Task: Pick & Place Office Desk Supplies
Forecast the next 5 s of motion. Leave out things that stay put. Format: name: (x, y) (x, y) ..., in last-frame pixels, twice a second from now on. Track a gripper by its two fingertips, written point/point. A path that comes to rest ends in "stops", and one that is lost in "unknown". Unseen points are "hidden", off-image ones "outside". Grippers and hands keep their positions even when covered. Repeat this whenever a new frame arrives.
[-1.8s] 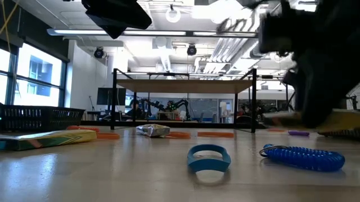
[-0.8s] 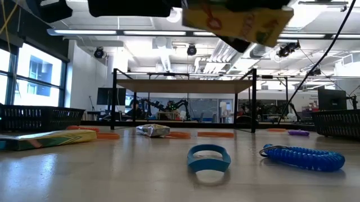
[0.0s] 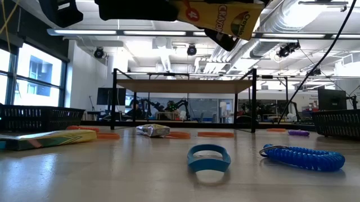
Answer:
yellow Crayola crayon box: (216, 15) (215, 15) (189, 28) (137, 32) hidden hidden hidden hidden hidden hidden hidden
robot's left gripper: (189, 7)/(176, 15) (186, 9)/(180, 12) (183, 12)/(179, 12) (119, 17)/(116, 13) outside outside outside outside outside outside outside
robot's right gripper: (201, 5)/(196, 23) (204, 4)/(198, 22) (209, 9)/(199, 38) outside/(233, 21) outside/(237, 19) outside/(234, 23) (257, 7)/(238, 34) (261, 2)/(240, 31) stops

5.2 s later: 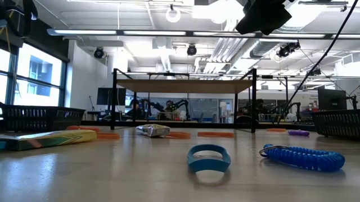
robot's left gripper: outside outside (20, 17)/(6, 8) (33, 15)/(20, 7) (47, 33)/(32, 30) (19, 81)/outside (16, 76)/outside outside outside outside outside

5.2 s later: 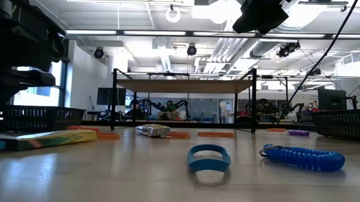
purple coil keychain: hidden (16, 121) (47, 67) (58, 88) hidden hidden hidden hidden hidden hidden hidden
robot's left gripper: outside (23, 109)/(22, 109) (50, 61)/(50, 61) (56, 80)/(56, 80) (52, 98)/(52, 98) (54, 98)/(55, 99) (52, 83)/(54, 83) (89, 75)/(93, 70) (91, 113)/(95, 112) (95, 124)/(99, 124) (87, 137)/(91, 139)
robot's right gripper: (257, 2)/(236, 30) (256, 1)/(235, 29) (256, 1)/(235, 29) (256, 3)/(235, 30) (254, 17)/(232, 43) (253, 17)/(231, 43) (251, 16)/(229, 42) (252, 16)/(230, 42) (250, 12)/(228, 39) (253, 24)/(230, 50) (251, 21)/(228, 47)

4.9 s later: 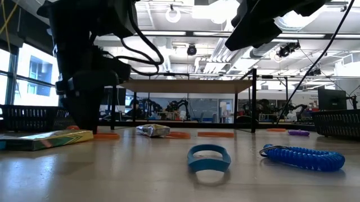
orange wristband: (103, 136) (103, 136) (116, 103) (159, 29) (159, 29) (160, 31) (161, 31) (164, 33) (167, 39) (184, 60) (251, 72)
robot's left gripper: (88, 136)/(92, 139) (89, 138)/(90, 138) (119, 92)/(119, 92) (158, 20)/(158, 20) (162, 20)/(162, 20) (162, 20)/(162, 20) (162, 21)/(162, 21) (162, 21)/(162, 21) (163, 22)/(163, 22) (161, 24)/(164, 20) (159, 21)/(160, 16)
robot's right gripper: (251, 21)/(228, 47) (250, 20)/(227, 46) (248, 16)/(225, 43) (214, 26)/(205, 44) (192, 26)/(192, 46) (170, 15)/(173, 37) (161, 24)/(166, 46) (165, 42)/(168, 50) (169, 44)/(169, 44) (182, 57)/(182, 57) (254, 64)/(254, 64)

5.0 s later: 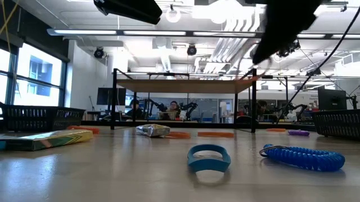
orange wristband: (251, 72) (338, 70) (348, 89) hidden hidden hidden hidden hidden hidden hidden hidden
robot's left gripper: (159, 21)/(160, 16) (157, 26)/(157, 19) (153, 31)/(152, 23) (151, 33)/(150, 26) (151, 33)/(150, 26) (153, 36)/(152, 29) (149, 37)/(148, 31) (147, 38)/(146, 31) (149, 39)/(148, 33) stops
robot's right gripper: (254, 64)/(254, 64) (335, 68)/(335, 68) (351, 84)/(351, 84) (354, 108)/(354, 108) (356, 95)/outside (285, 72)/(287, 74) (283, 99)/(288, 98) (295, 120)/(299, 117) (294, 130)/(297, 126) (296, 134)/(300, 130) (294, 137)/(297, 135)

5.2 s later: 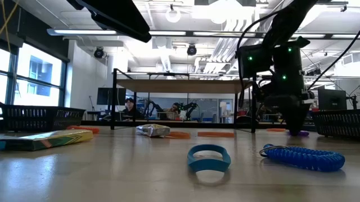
purple coil keychain: (299, 133) (294, 126) (251, 73) hidden hidden hidden hidden hidden (196, 1) (143, 20) (110, 31)
robot's left gripper: (149, 39)/(148, 33) (149, 39)/(147, 33) (144, 44)/(140, 39) (174, 1)/outside outside outside outside outside outside (147, 21)/(147, 21) (91, 38)/(91, 38)
robot's right gripper: (295, 137)/(297, 136) (292, 125)/(292, 125) (250, 64)/(250, 65) outside outside outside outside outside outside outside/(209, 15) outside/(211, 21)

